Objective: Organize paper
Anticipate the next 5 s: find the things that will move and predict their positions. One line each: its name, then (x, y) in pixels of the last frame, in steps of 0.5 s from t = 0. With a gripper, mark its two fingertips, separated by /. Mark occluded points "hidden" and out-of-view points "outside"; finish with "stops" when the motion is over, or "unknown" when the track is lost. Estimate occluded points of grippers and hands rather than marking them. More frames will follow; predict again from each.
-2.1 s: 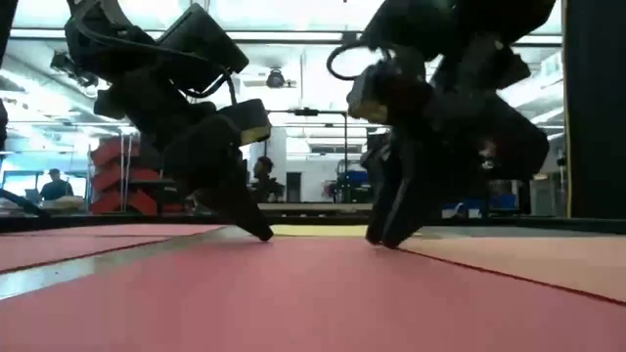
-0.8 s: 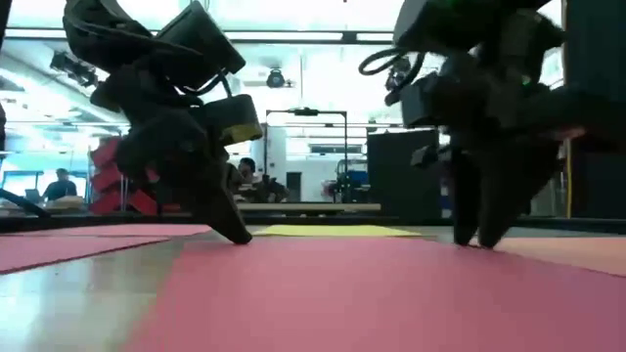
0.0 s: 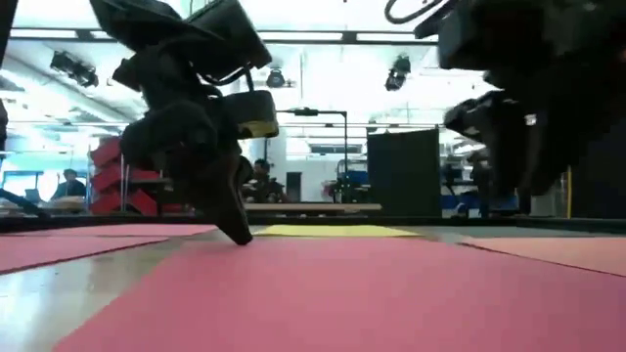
pink paper sheet: (361, 291) (361, 291) (348, 291) (330, 291) (322, 291) stops
orange paper sheet: (567, 252) (567, 252) (567, 252) (567, 252) (567, 252) (567, 252) (567, 252) (576, 251) (586, 248) (593, 247) (593, 247)
robot's left gripper: (244, 244)/(244, 244) (289, 193)/(289, 193) (276, 276)/(276, 276) (228, 294)/(228, 294) (241, 264)/(241, 264) (225, 255)/(223, 254) (275, 219)/(266, 216) (296, 206)/(291, 204) (304, 201)/(299, 197) (315, 193)/(311, 189) (399, 122)/(402, 114)
robot's right gripper: (537, 197)/(512, 200) outside/(613, 209) outside/(608, 240) (589, 242)/(550, 239) (556, 243)/(524, 240) (533, 244)/(505, 240) (546, 254)/(517, 251) (603, 284)/(570, 278) outside/(615, 287) outside/(599, 230) outside

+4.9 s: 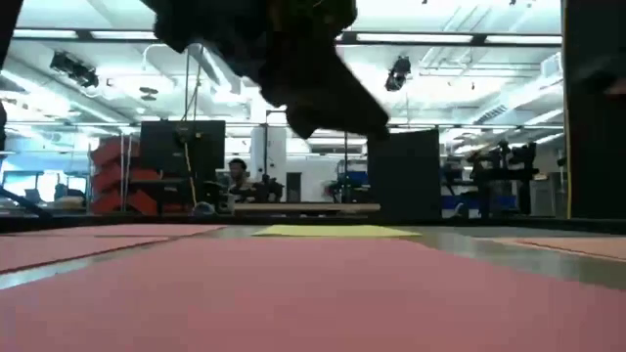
orange paper sheet: (593, 247) (592, 248) (591, 248) (580, 250) (564, 254) (560, 254) (560, 254) (560, 254) (560, 254) (568, 255) (569, 254)
orange paper sheet: (577, 248) (576, 249) (576, 249) (565, 252) (551, 256) stops
robot's left gripper: (386, 131)/(388, 123) (401, 141)/(405, 135) (401, 143)/(403, 136) (400, 143)/(403, 136) (401, 143)/(403, 137) (419, 111)/(421, 102) (594, 86)/(606, 78) outside outside outside (563, 251)/(563, 251)
robot's right gripper: outside outside outside outside outside (561, 176)/(547, 178) (498, 221)/(493, 218) (516, 234)/(516, 234) (526, 243)/(526, 243) (556, 248)/(556, 248) (558, 249)/(558, 249)

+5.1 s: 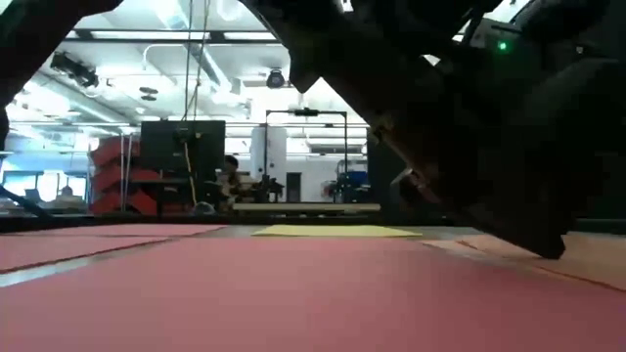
robot's left gripper: (554, 252)/(554, 252) (563, 250)/(563, 250) (572, 197)/(572, 197) (484, 189)/(484, 189) (493, 205)/(493, 205) (492, 227)/(492, 227) (497, 243)/(497, 243) (502, 244)/(502, 244) (508, 245)/(508, 245) (509, 233)/(509, 233) (498, 228)/(498, 228)
robot's right gripper: (558, 249)/(558, 249) (529, 224)/(529, 224) (547, 168)/(547, 168) outside outside outside outside outside outside outside outside

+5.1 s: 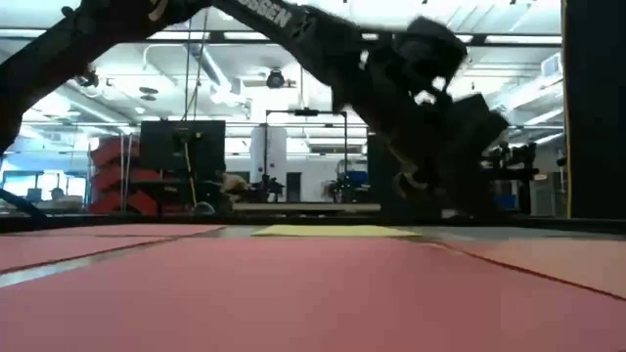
orange paper sheet: (564, 260) (564, 260) (564, 260) (570, 256) (576, 253) stops
robot's left gripper: (492, 212)/(492, 212) (500, 192)/(500, 192) (498, 221)/(498, 221) (491, 230)/(491, 230) (478, 197)/(478, 197) (467, 182)/(467, 182) (472, 227)/(472, 227) (468, 242)/(468, 242) (464, 254)/(464, 254) stops

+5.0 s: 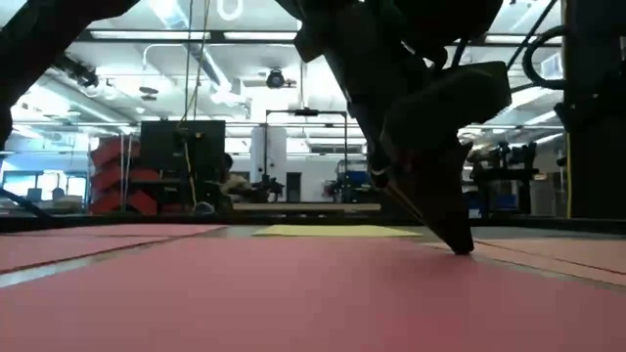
pink paper sheet: (317, 291) (317, 291) (315, 291) (309, 291) (308, 291) (306, 291) (311, 291) (310, 291) (303, 291) stops
robot's left gripper: (462, 252)/(462, 252) (448, 236)/(448, 236) (462, 254)/(462, 254) (436, 264)/(436, 264) (442, 264)/(442, 264) (436, 262)/(436, 262) (451, 236)/(451, 236) (395, 249)/(395, 249) (442, 199)/(442, 199) (456, 237)/(456, 237) (454, 258)/(454, 258)

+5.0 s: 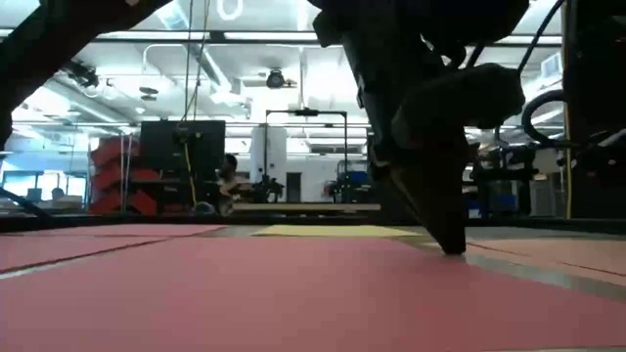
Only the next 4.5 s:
orange paper sheet: (574, 251) (568, 253) (564, 254) stops
robot's left gripper: (454, 258)/(454, 258) (460, 259)/(460, 259) (462, 259)/(462, 259) (464, 258)/(464, 258) (460, 259)/(460, 259) (459, 260)/(459, 260) (459, 260)/(460, 260) (440, 240)/(453, 241) (436, 234)/(449, 234) (417, 136)/(425, 135)
robot's right gripper: outside outside outside outside outside outside outside outside outside (509, 142)/(508, 143)

